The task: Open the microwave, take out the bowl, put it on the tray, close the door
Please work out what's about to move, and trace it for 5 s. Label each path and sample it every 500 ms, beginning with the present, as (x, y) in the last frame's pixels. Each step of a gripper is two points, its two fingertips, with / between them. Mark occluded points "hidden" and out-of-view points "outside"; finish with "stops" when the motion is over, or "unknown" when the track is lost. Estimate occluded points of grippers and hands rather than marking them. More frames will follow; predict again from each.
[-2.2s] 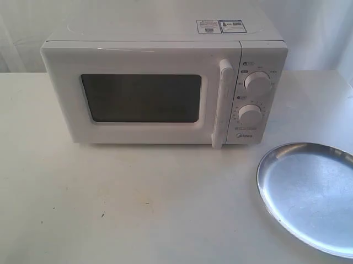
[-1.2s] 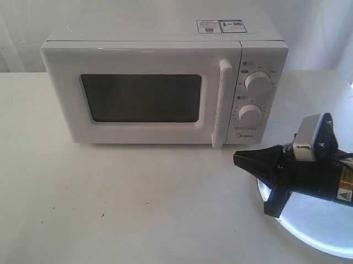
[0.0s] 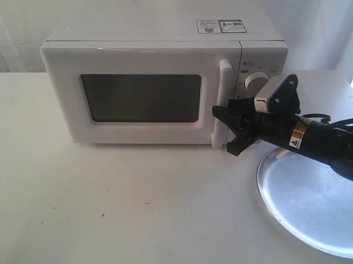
white microwave door: (142, 94) (141, 94) (141, 94) (139, 100) (136, 112) (135, 116) (131, 123) (123, 135) (112, 147) (80, 153) (34, 156)
robot's right gripper: (213, 111)/(220, 103) (207, 113)/(213, 106) (201, 112)/(208, 105) (199, 112)/(206, 106) (172, 163)/(174, 155) (177, 159)/(179, 153) (184, 171)/(189, 134) (221, 49)/(245, 16) (179, 121)/(190, 101) (154, 125)/(162, 103) (146, 113)/(160, 87)

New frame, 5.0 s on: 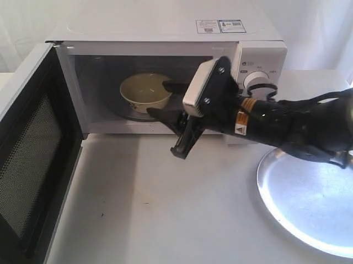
white microwave door: (34, 156) (34, 156) (34, 156) (34, 156) (34, 156) (34, 156) (34, 156) (85, 142) (134, 112) (142, 94) (142, 94)
cream bowl: (147, 93) (147, 93) (142, 87) hidden hidden hidden (316, 175) hidden hidden (316, 175) (316, 175)
robot's right gripper: (146, 113)/(160, 87) (134, 111)/(146, 90) (132, 105)/(133, 103) (198, 146)/(199, 143) (278, 183)/(280, 180) (276, 180)/(292, 159) (84, 87)/(84, 86) outside (85, 66)/(85, 66) (174, 36)/(174, 36) (168, 6)/(168, 6)

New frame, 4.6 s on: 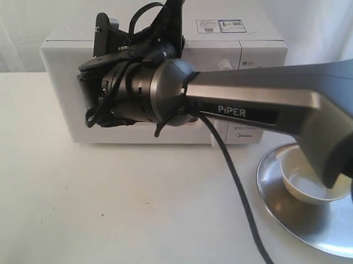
robot's right gripper: (173, 35)/(173, 35) outside outside outside outside outside outside outside outside outside outside

